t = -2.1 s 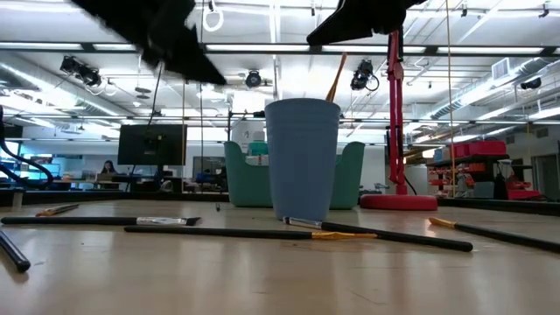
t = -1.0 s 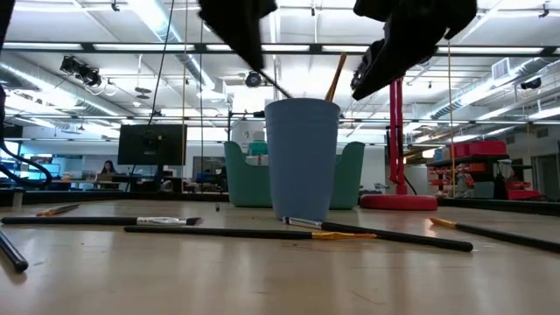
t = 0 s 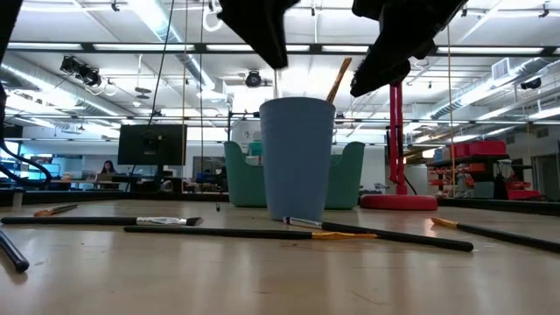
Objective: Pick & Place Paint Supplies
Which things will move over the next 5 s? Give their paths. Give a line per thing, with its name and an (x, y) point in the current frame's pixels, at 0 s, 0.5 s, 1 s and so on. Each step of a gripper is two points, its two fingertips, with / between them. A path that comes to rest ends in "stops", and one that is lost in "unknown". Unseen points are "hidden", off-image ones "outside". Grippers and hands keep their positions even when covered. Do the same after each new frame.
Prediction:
wide brush with silver ferrule: (101, 220) (101, 220) (101, 220) (101, 220) (106, 220) (131, 200) (161, 173) (191, 147) (194, 2) (282, 18) (341, 45)
thick black-handled brush: (8, 246) (8, 246) (8, 246) (8, 246) (8, 246) (22, 243) (39, 239) (57, 235) stops
robot's left gripper: (281, 66)/(277, 66) (246, 12)/(244, 10) (203, 72)/(199, 69) (197, 140)/(195, 136) (189, 223)/(186, 223) (183, 236)/(182, 236) (206, 218)/(206, 218) (250, 140)/(250, 140) outside outside (369, 4)/(369, 3)
robot's right gripper: (359, 82)/(354, 95) (360, 82)/(354, 95) (356, 78)/(351, 92) (350, 72)/(345, 86) (350, 71)/(344, 85) (350, 72)/(342, 83) (351, 73)/(341, 82) (351, 73)/(340, 81) (343, 65)/(333, 73) (363, 94)/(352, 97) (409, 129)/(400, 130)

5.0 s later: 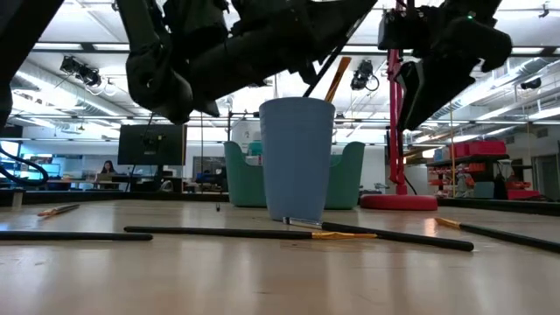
flat brush with gold ferrule: (501, 235) (501, 235) (501, 235) (501, 235) (501, 235) (501, 235) (501, 235) (501, 235) (496, 240) (497, 241) (466, 237)
black brush with silver ferrule: (378, 234) (378, 234) (378, 234) (378, 234) (378, 234) (378, 234) (378, 234) (378, 234) (378, 234) (378, 234) (366, 234)
robot's left gripper: (369, 4)/(369, 3) (369, 22)/(369, 18) (372, 42)/(373, 38) outside outside outside outside outside stops
robot's right gripper: (409, 129)/(400, 130) (409, 123)/(399, 125) (409, 123)/(399, 125) (406, 119)/(394, 122) (385, 74)/(364, 84) (360, 52)/(346, 68) (485, 173)/(440, 176) (484, 215)/(433, 202) (487, 239)/(434, 231) (481, 240)/(431, 230) (428, 226)/(403, 222)

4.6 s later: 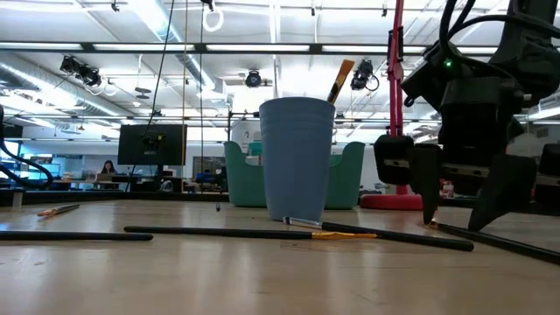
flat brush with gold ferrule: (497, 242) (459, 236) (420, 231) (382, 226) (365, 164) (349, 101) (334, 57) (323, 87) (312, 116) (303, 139) (303, 139)
pointed brush with gold ferrule: (249, 233) (239, 233) (229, 233) (219, 234) stops
black brush with silver ferrule: (378, 234) (363, 235) (349, 235) (334, 236) (338, 236) (342, 236) (345, 235) stops
robot's right gripper: (471, 239)/(428, 229) (433, 233)/(407, 228) (424, 242)/(420, 241) (430, 220)/(429, 220) (423, 133)/(423, 133) (354, 42)/(354, 42) (354, 49)/(354, 49) (359, 71)/(359, 69) (338, 70)/(334, 62) (332, 58)/(327, 44) (370, 99)/(365, 89)

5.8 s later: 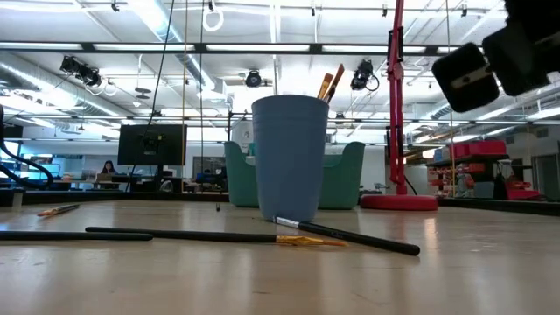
robot's right gripper: outside/(535, 79) outside outside outside outside outside outside outside outside outside (498, 140)/(495, 139)

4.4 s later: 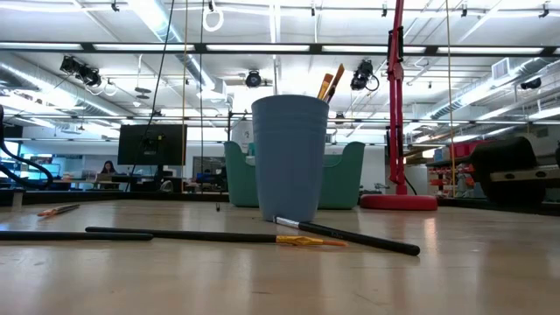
dark-tipped black paintbrush: hidden (553, 136) (390, 45) (328, 32) (314, 53) (307, 90) (300, 128) (296, 151) stops
robot's left gripper: outside outside outside outside outside outside outside outside outside outside (207, 21)/(204, 14)
robot's right gripper: outside (556, 120)/(552, 120) (376, 77)/(375, 76) (318, 39)/(318, 38) (311, 78)/(310, 77) (308, 92)/(305, 90) (293, 89)/(287, 83) (287, 83)/(282, 77) (299, 63)/(295, 57) (391, 40)/(390, 39) (406, 43)/(404, 43)

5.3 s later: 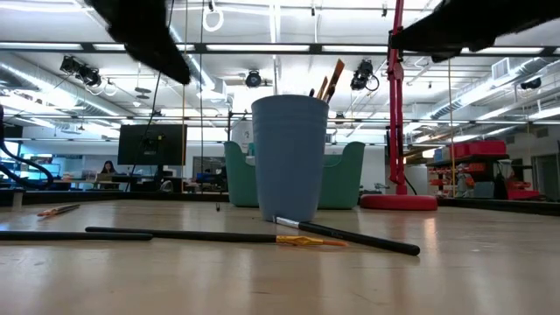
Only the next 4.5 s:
small black paintbrush: (218, 207) (218, 207) (218, 207) (218, 207) (218, 207) (218, 207) (208, 207) (201, 207) (200, 207) (197, 197)
robot's left gripper: (190, 83)/(191, 77) (208, 159)/(224, 159) (206, 172)/(224, 171) (212, 165)/(230, 162) (214, 198)/(232, 197) (209, 211)/(224, 212) (196, 218)/(198, 219) (178, 218)/(190, 219) (179, 220)/(187, 220) (192, 207)/(193, 207)
robot's right gripper: (391, 44)/(389, 45) (374, 68)/(373, 68) (369, 89)/(369, 88) (369, 100)/(371, 98) (369, 103)/(371, 100) (369, 103)/(371, 101) (372, 112)/(374, 109) (373, 113)/(374, 111) (373, 113)/(374, 111) (370, 108)/(372, 106)

